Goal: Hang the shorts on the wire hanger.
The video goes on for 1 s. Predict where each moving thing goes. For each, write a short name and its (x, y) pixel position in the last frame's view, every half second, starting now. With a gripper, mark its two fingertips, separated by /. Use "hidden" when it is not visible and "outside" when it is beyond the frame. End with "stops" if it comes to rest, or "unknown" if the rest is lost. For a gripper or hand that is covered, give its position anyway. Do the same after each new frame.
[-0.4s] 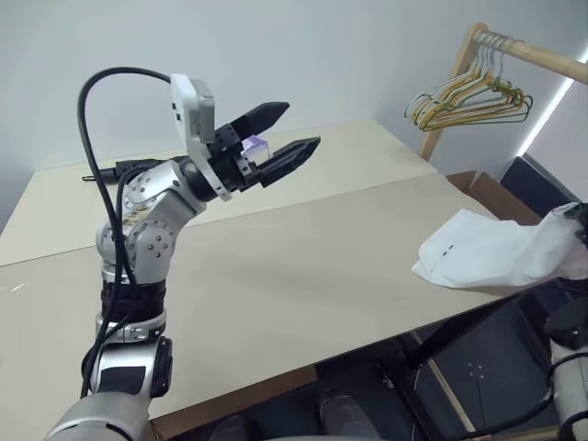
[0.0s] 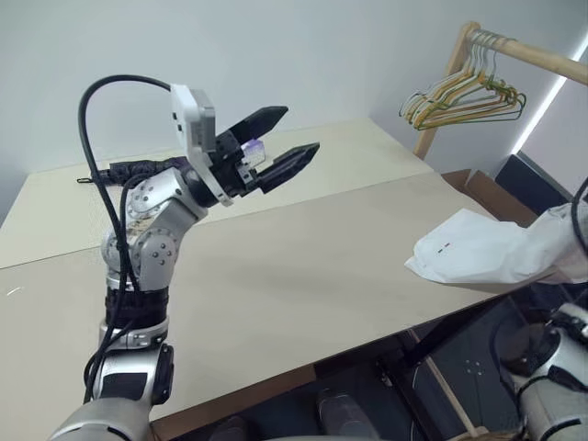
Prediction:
white shorts: (502, 250) (487, 248) (528, 280)
left gripper: (288, 109)/(320, 144) (264, 149)/(293, 187) (229, 223)/(255, 262)
right gripper: outside (491, 140)/(548, 130) (335, 223)/(352, 189)

